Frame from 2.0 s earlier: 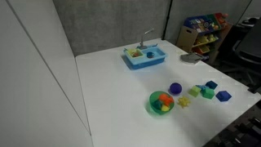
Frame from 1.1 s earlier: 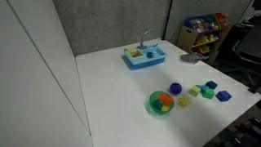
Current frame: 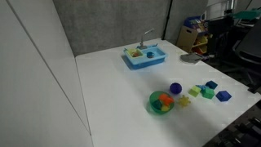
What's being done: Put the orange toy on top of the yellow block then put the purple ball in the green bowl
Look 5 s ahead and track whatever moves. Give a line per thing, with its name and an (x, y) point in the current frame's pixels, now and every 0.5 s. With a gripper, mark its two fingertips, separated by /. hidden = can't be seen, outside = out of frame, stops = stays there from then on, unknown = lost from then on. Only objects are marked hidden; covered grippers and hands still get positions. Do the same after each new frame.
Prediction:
gripper: (221, 57)/(214, 63) (216, 62)/(209, 68) (210, 68)/(204, 75) (193, 74)/(189, 84) (178, 75)/(174, 84) (176, 81)/(170, 88) (175, 83)/(169, 91) (170, 89)/(166, 97) (169, 92)/(166, 101) (166, 97)/(165, 104) (164, 98)/(164, 101)

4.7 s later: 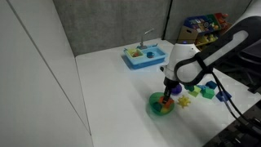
orange toy: (166, 102) (165, 93) (163, 85) (175, 76) (190, 73) (196, 74) (197, 76) (197, 78) (198, 79) (197, 82) (197, 84)
gripper: (166, 98)/(164, 103) (162, 95)/(161, 98) (161, 83)/(160, 86) (175, 73)/(174, 75) (191, 71)/(190, 72) (198, 74)/(197, 75) (197, 76)/(196, 76) (197, 77)/(196, 77) (197, 77)/(197, 78) (197, 80)/(197, 81) (196, 82)/(195, 83)

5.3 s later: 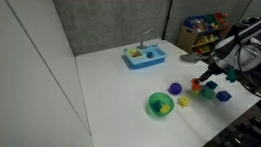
purple ball: (176, 89) (176, 89) (176, 89) (176, 89) (176, 89) (176, 89) (176, 89) (175, 87) (174, 84) (174, 82) (173, 80)
gripper: (196, 82)/(195, 83) (199, 79)/(196, 83) (198, 77)/(194, 82) (192, 79)/(187, 85) (187, 78)/(182, 85) (181, 80)/(177, 86) (179, 82)/(174, 88) (178, 83)/(173, 88) (176, 82)/(173, 86) (175, 78)/(172, 80) (175, 76)/(171, 79)

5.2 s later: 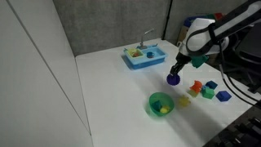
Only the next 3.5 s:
purple ball: (173, 79) (175, 79) (173, 85) (172, 92) (168, 99) (166, 101) stops
gripper: (175, 76)/(171, 78) (177, 75)/(173, 77) (171, 79)/(168, 82) (171, 88)/(168, 91) (173, 88)/(169, 94) (173, 78)/(167, 83) (183, 63)/(174, 67) (200, 55)/(189, 59)

